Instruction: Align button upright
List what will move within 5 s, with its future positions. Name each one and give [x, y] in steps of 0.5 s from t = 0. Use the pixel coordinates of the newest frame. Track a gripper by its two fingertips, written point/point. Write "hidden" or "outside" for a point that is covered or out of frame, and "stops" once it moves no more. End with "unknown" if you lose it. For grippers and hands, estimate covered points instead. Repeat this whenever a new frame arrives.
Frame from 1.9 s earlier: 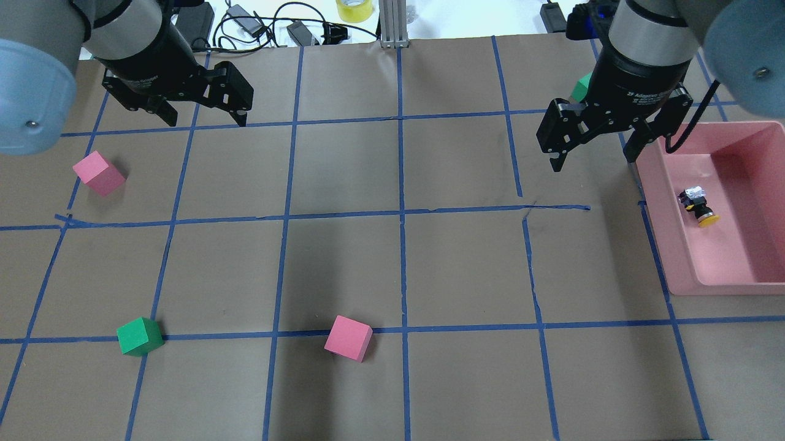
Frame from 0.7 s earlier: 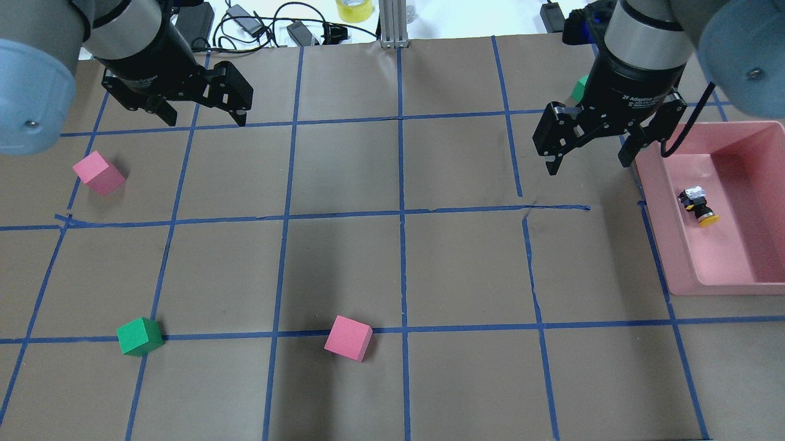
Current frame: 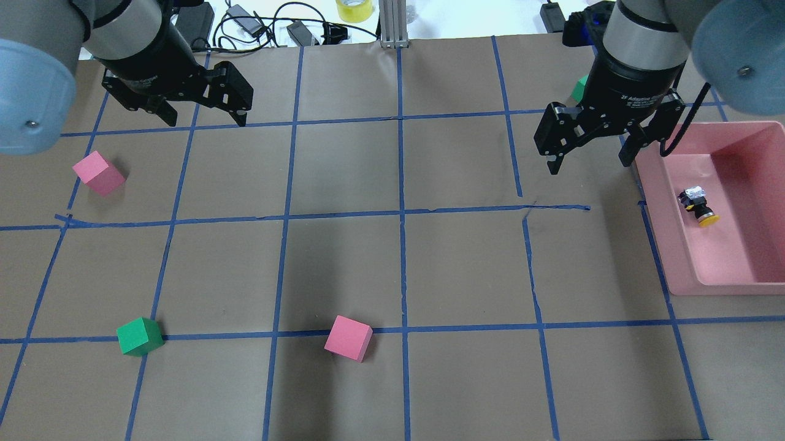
yellow-capped black push button: [698, 206] [698, 206] [698, 206] [698, 206] [698, 206] [698, 206] [698, 206] [698, 206] [698, 206] [701, 207] [731, 195]
robot's right gripper: [553, 170]/[619, 163] [582, 153]/[649, 150] [620, 145]/[686, 147] [672, 143]/[735, 145] [716, 165]/[775, 170] [715, 173]/[770, 181] [702, 176]/[753, 185] [689, 185]/[737, 194] [681, 194]/[727, 203] [686, 208]/[709, 212] [716, 197]/[738, 201]

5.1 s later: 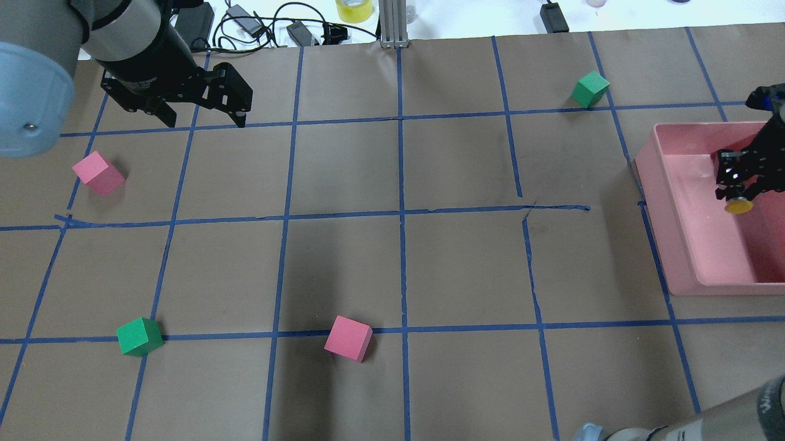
yellow-capped black push button: [736, 194] [706, 155] [587, 133] [475, 145] [407, 156] [389, 168] [391, 177] stops
robot's left gripper: [176, 122]/[240, 121] [176, 122]/[241, 121] [176, 122]/[240, 121] [176, 122]/[240, 121] [176, 122]/[240, 121] [177, 121]/[240, 120] [192, 115]/[252, 116] [227, 167]/[282, 161] [293, 192]/[341, 180] [337, 197]/[381, 181] [373, 185]/[412, 168]
robot's right gripper: [722, 194]/[745, 197] [725, 157]/[749, 159] [573, 133]/[594, 132] [457, 147]/[475, 144] [394, 155]/[411, 154] [378, 168]/[395, 168] [375, 171]/[408, 171] [414, 142]/[460, 143] [518, 102]/[573, 105] [560, 110]/[618, 101] [562, 114]/[619, 103]

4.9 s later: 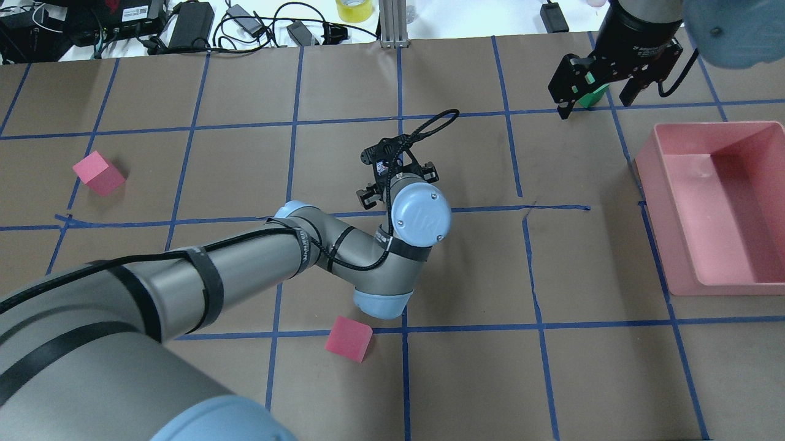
yellow-capped black push button: [391, 178] [391, 178] [391, 177] [389, 167] [385, 175] [390, 188] [397, 195] stops
robot's left gripper: [369, 185]/[409, 168] [380, 191]/[417, 176] [384, 187]/[405, 179] [386, 173]/[404, 168] [375, 159]/[392, 151] [384, 195]/[399, 183] [395, 200]/[407, 184] [386, 206]/[411, 173] [347, 192]/[387, 161] [232, 146]/[295, 143] [183, 108]/[250, 113]
robot's right gripper: [563, 114]/[621, 103] [563, 113]/[621, 102] [568, 124]/[626, 112] [574, 129]/[631, 114] [573, 131]/[630, 116] stops

